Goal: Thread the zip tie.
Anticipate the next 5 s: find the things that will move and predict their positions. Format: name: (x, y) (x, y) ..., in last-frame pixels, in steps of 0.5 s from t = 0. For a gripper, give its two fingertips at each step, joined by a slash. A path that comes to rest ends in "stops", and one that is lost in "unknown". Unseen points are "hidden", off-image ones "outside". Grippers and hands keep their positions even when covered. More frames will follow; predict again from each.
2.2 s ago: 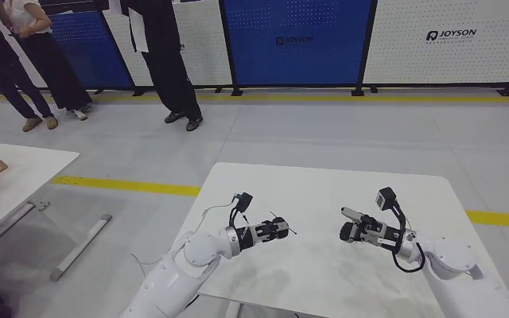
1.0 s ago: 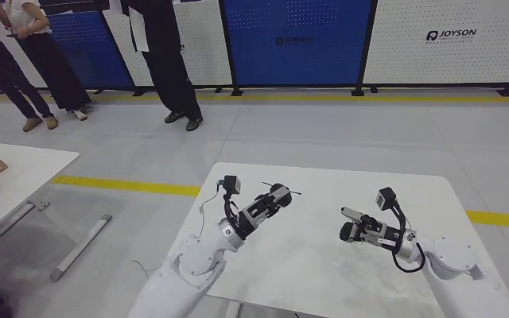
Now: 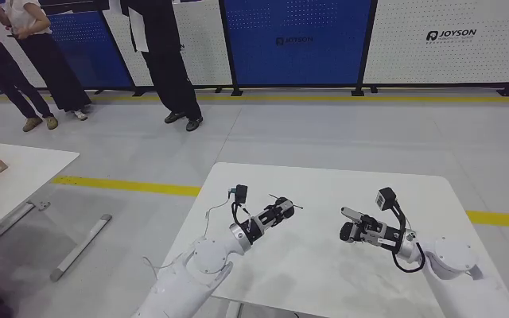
robot's right gripper: (343, 209)/(340, 231) (343, 209)/(340, 231) (361, 199)/(369, 219) (361, 194)/(379, 213) (351, 204)/(390, 213) (353, 212)/(384, 215) (352, 219)/(381, 218) (348, 219)/(378, 218) (346, 216)/(378, 215) (346, 219)/(377, 219) (352, 217)/(374, 219)

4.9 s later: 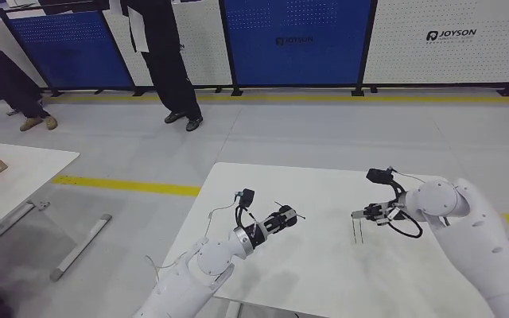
robot's right gripper: (350, 215)/(378, 218) (358, 220)/(368, 222) (355, 219)/(370, 222) (346, 211)/(371, 214) (343, 215)/(375, 217) (351, 221)/(372, 221) (344, 215)/(371, 216) (344, 212)/(375, 216) (351, 216)/(371, 220) (353, 219)/(369, 223) (353, 222)/(368, 225)

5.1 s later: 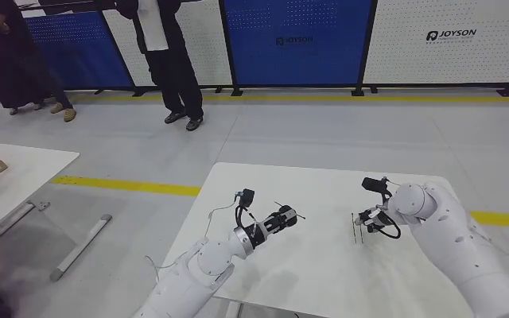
black zip tie: (360, 228) (360, 228) (360, 228) (360, 225) (360, 223) (361, 221) (362, 219) (366, 215) (374, 206) (378, 199) (380, 199)
robot's right gripper: (353, 222)/(368, 226) (353, 224)/(367, 227) (353, 224)/(366, 227) (358, 224)/(358, 224) (358, 219)/(358, 219) (357, 218)/(357, 218) (361, 216)/(362, 216) (362, 211)/(363, 211) (374, 200)/(374, 200) (375, 197)/(375, 197) (379, 194)/(379, 194)

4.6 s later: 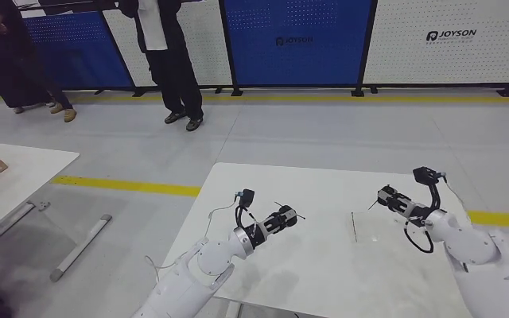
black zip tie: (290, 210) (290, 210) (297, 207) stops
black zip tie: (379, 197) (380, 200) (380, 200) (366, 205) (363, 207) (361, 210) (359, 213) (345, 211) (334, 208) stops
robot's left gripper: (296, 210)/(296, 210) (296, 210)/(296, 210) (302, 207)/(302, 207) stops
robot's right gripper: (378, 192)/(378, 192) (379, 194)/(379, 194) (379, 194)/(379, 194) (366, 199)/(366, 199) (363, 201)/(363, 201) (365, 205)/(365, 205) (360, 207)/(360, 207) (349, 203)/(349, 203) (336, 204)/(337, 204) (333, 201)/(333, 201) (332, 200)/(332, 200)

